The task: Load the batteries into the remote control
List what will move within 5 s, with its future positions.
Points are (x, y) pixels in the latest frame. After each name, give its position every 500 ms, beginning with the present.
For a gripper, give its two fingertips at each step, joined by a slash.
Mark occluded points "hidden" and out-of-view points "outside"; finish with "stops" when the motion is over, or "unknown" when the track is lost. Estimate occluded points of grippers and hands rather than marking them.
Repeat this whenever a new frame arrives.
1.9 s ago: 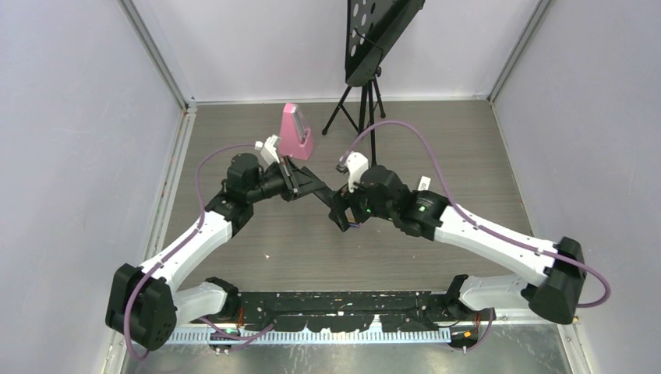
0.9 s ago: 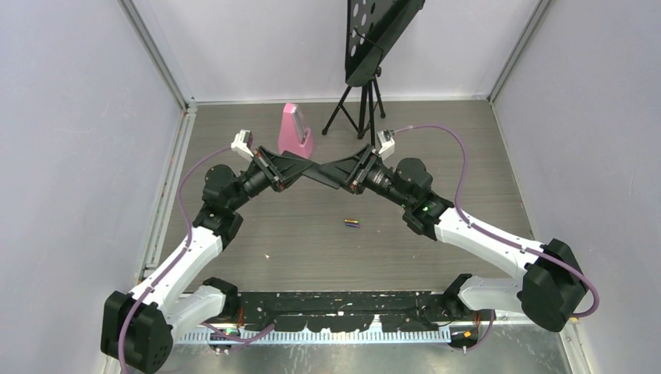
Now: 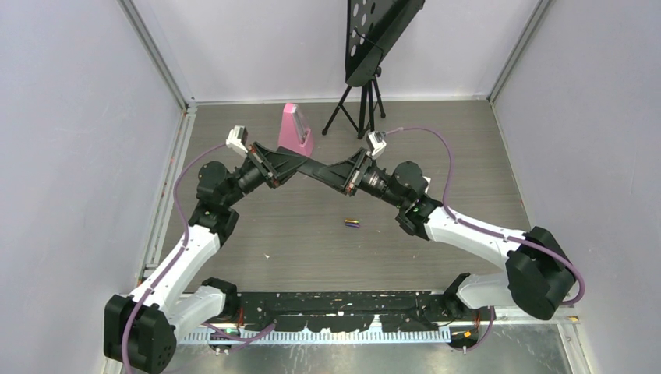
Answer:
black remote control: (312, 168) (312, 177) (303, 171) (298, 172) (297, 175) (296, 178) (296, 190) (304, 199) (316, 206) (326, 212) (327, 207)
black battery cover: (333, 179) (332, 188) (324, 181) (316, 183) (313, 187) (317, 188) (345, 184) (368, 198) (377, 210) (382, 218) (382, 218)
robot's left gripper: (306, 159)/(306, 157) (306, 169)/(306, 167) (296, 160)/(296, 159) (296, 167)/(297, 165) (296, 170)/(297, 169) (296, 172)/(297, 171) (294, 186)/(296, 185) (305, 197)/(307, 197) (318, 204)/(320, 204) (331, 206)/(331, 208) (332, 203)/(333, 204)
robot's right gripper: (315, 172)/(315, 173) (320, 185)/(320, 186) (319, 174)/(322, 180) (320, 183)/(322, 186) (321, 187)/(323, 190) (321, 185)/(322, 187) (343, 176)/(344, 177) (387, 215)/(388, 217) (375, 208)/(392, 218) (335, 223)/(345, 217) (330, 226)/(331, 226)

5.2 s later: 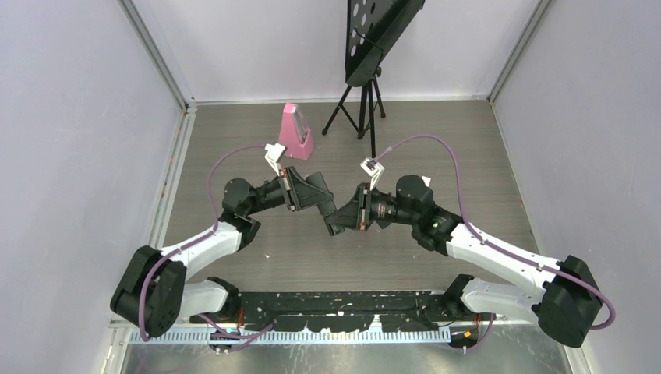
black remote control: (325, 204) (320, 197) (298, 202) (296, 207) (296, 208) (296, 209) stops
orange battery: hidden (351, 221) (351, 221) (351, 221) (351, 221) hidden (355, 181) (356, 173) hidden hidden hidden
robot's left gripper: (333, 195)/(333, 195) (325, 188)/(326, 188) (300, 194)/(303, 194) (299, 199)/(302, 199) (299, 200)/(302, 200) (298, 201)/(301, 201) stops
robot's right gripper: (327, 220)/(328, 219) (335, 206)/(349, 208) (351, 207)/(360, 211) (348, 213)/(360, 212) (351, 219)/(363, 223) (354, 218)/(365, 221) (359, 175)/(373, 177) (359, 163)/(368, 163) (357, 165)/(365, 164) (358, 170)/(365, 169) (356, 171)/(368, 167)

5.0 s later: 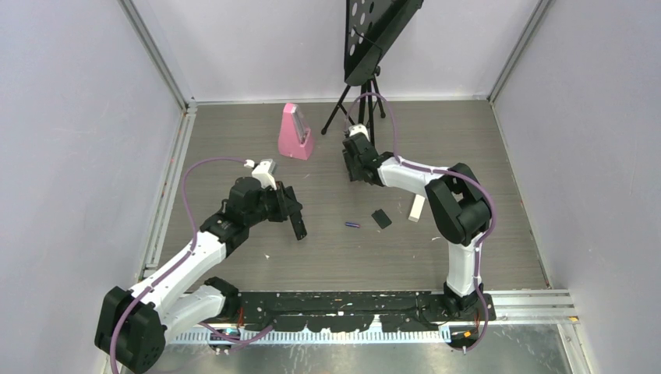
black remote control: (294, 213) (293, 214) (295, 215) (300, 214) (301, 213) (302, 213) (302, 213) (302, 213) (305, 211) (314, 202) (322, 192)
orange battery: hidden (360, 168) hidden (360, 173) (366, 183) (371, 187) (377, 190) (381, 191) (383, 195) (352, 195) (334, 202)
robot's left gripper: (297, 205)/(300, 205) (296, 206)/(299, 206) (297, 206)/(300, 206) (304, 206)/(306, 206) (305, 205)/(308, 206) (306, 206)/(309, 206) (306, 206)/(309, 206) (306, 206)/(309, 206) (309, 203)/(311, 203) (319, 194)/(321, 194) (327, 182)/(328, 182)
robot's right gripper: (356, 172)/(367, 169) (347, 166)/(360, 156) (353, 162)/(362, 158) (355, 170)/(363, 167) (363, 179)/(376, 175) (370, 186)/(384, 183) (374, 186)/(382, 185) (381, 186)/(386, 187) (384, 187)/(385, 187) (355, 177)/(355, 177) (332, 189)/(333, 189)

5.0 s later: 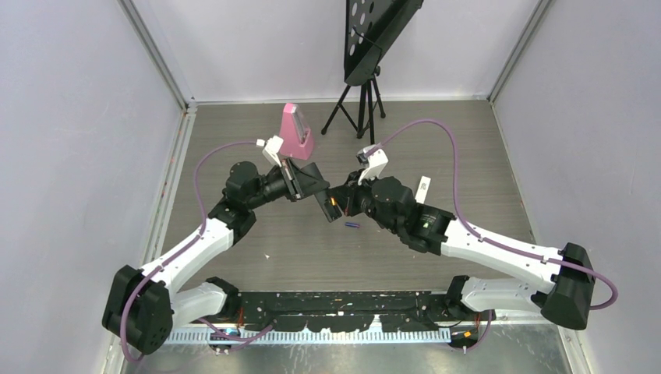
robot's right gripper: (332, 189)/(333, 189) (333, 190)/(334, 190) (332, 192)/(333, 192) (332, 196)/(332, 196) (331, 198)/(331, 198) (329, 201)/(330, 201) (329, 202)/(330, 201) (326, 199)/(327, 198) (325, 202)/(326, 200) (326, 204)/(327, 203) (320, 203)/(322, 202)

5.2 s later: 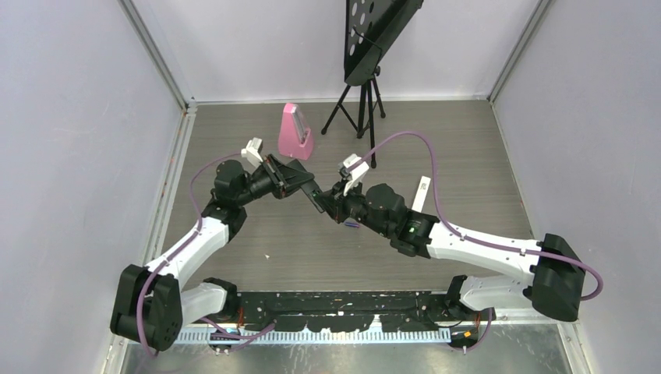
black remote control: (308, 186) (308, 186) (308, 186) (307, 183) (306, 180) (306, 180) (304, 188) (314, 210) (322, 221) (309, 214) (292, 203)
orange battery: hidden (317, 199) (317, 199) (318, 196) (318, 192) (320, 194) (317, 204) hidden hidden (350, 252) (365, 262)
robot's left gripper: (312, 176)/(313, 174) (310, 176)/(311, 174) (311, 176)/(311, 175) (310, 173)/(311, 172) (310, 171)/(310, 169) (309, 167)/(310, 166) (308, 178)/(310, 177) (313, 220)/(316, 220) (321, 214)/(324, 215) (304, 206)/(308, 206) (290, 195)/(293, 195)
robot's right gripper: (317, 200)/(318, 199) (315, 204)/(320, 200) (313, 206)/(325, 199) (313, 203)/(328, 195) (317, 198)/(335, 191) (332, 192)/(353, 191) (326, 192)/(343, 188) (342, 227)/(354, 226) (343, 238)/(355, 238) (342, 242)/(355, 242) (354, 249)/(368, 248)

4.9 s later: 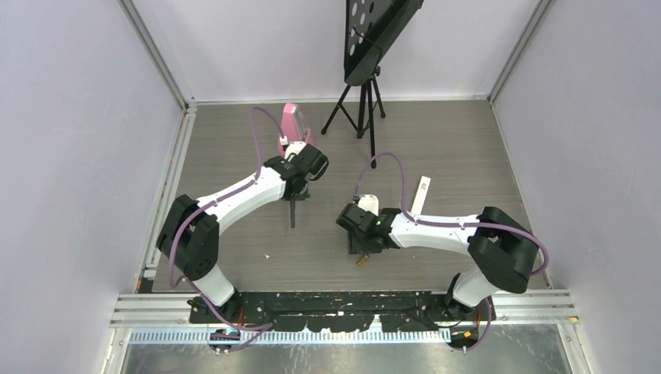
orange battery: (362, 259) (378, 275) (388, 288) (390, 293) (391, 293) (390, 293) (389, 293) (385, 277) (384, 259) (383, 251) (381, 247)
robot's right gripper: (353, 249)/(365, 249) (363, 253)/(384, 254) (370, 280)/(390, 283) (377, 285)/(393, 288) (385, 281)/(411, 284) (382, 289)/(406, 291) (382, 291)/(397, 292) (381, 273)/(395, 274) (374, 257)/(395, 252) (376, 242)/(397, 245) (385, 240)/(394, 248)

